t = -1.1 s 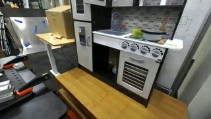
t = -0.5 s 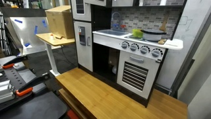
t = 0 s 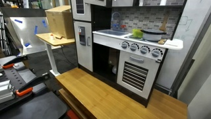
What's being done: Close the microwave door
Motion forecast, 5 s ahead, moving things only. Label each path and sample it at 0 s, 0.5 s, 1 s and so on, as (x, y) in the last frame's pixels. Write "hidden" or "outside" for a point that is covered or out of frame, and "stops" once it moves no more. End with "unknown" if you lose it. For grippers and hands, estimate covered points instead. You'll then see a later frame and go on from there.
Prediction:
gray toy microwave door: (96, 2) (96, 2) (96, 2) (96, 2) (98, 2) (100, 3) (105, 3) (112, 2) stops

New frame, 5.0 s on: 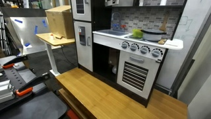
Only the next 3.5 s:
gray toy microwave door: (112, 2) (112, 2) (112, 2) (113, 2) (115, 3) (117, 3) stops

